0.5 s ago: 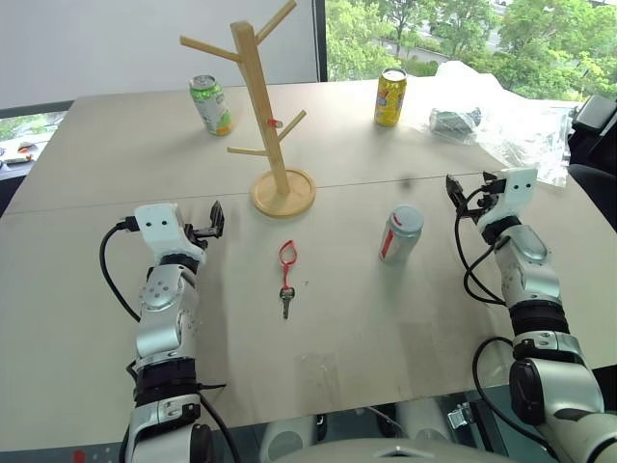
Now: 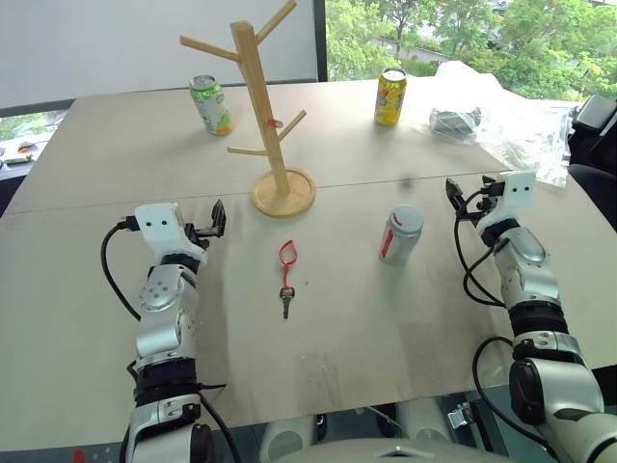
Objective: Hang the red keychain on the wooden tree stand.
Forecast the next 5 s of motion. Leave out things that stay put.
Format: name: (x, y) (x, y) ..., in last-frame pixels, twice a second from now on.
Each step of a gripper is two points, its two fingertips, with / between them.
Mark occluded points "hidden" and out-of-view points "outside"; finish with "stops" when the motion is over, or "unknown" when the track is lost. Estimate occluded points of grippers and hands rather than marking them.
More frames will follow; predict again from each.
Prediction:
silver can with red stripe: (400, 234) (400, 234) (400, 234) (401, 234) (404, 234) (535, 165) (559, 194) (566, 199) stops
left gripper: (163, 207)/(220, 199) (227, 238)/(271, 253) (291, 268)/(321, 308) (330, 287)/(353, 340) (330, 283)/(352, 335) (328, 269)/(353, 316) (332, 261)/(356, 309) (332, 261)/(357, 308) (331, 256)/(357, 302) (271, 248)/(315, 256) (251, 262)/(300, 264)
right gripper: (447, 177)/(486, 175) (424, 195)/(456, 181) (401, 212)/(426, 187) (385, 230)/(405, 200) (377, 248)/(401, 221) (509, 162)/(545, 157) (533, 188)/(570, 183) (541, 166)/(585, 165) (549, 126)/(597, 126) (439, 246)/(456, 212) (409, 285)/(417, 242)

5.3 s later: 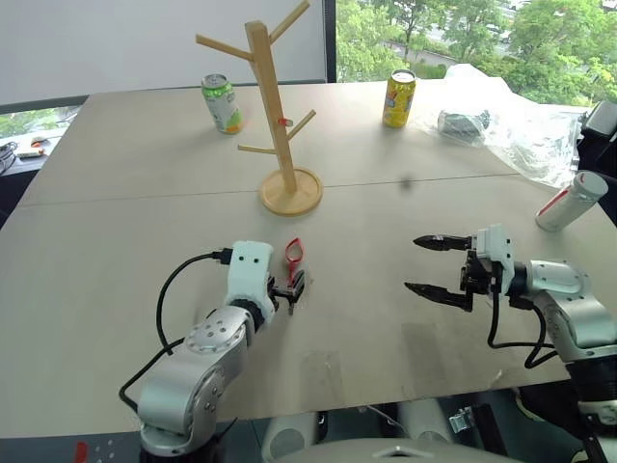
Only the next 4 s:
red keychain with key: (288, 278) (291, 276) (291, 275) (262, 216) (253, 156) (271, 138) (283, 136) stops
left gripper: (260, 267)/(304, 270) (268, 269)/(302, 271) (278, 270)/(294, 272) (260, 226)/(268, 227) (259, 168)/(267, 168) (273, 145)/(281, 146) (278, 145)/(286, 146) stops
right gripper: (404, 284)/(414, 241) (404, 283)/(414, 240) (404, 281)/(414, 240) (403, 256)/(415, 212) (403, 217)/(416, 166) (403, 202)/(415, 146) (406, 188)/(417, 136) (409, 174)/(420, 126) (409, 172)/(420, 126)

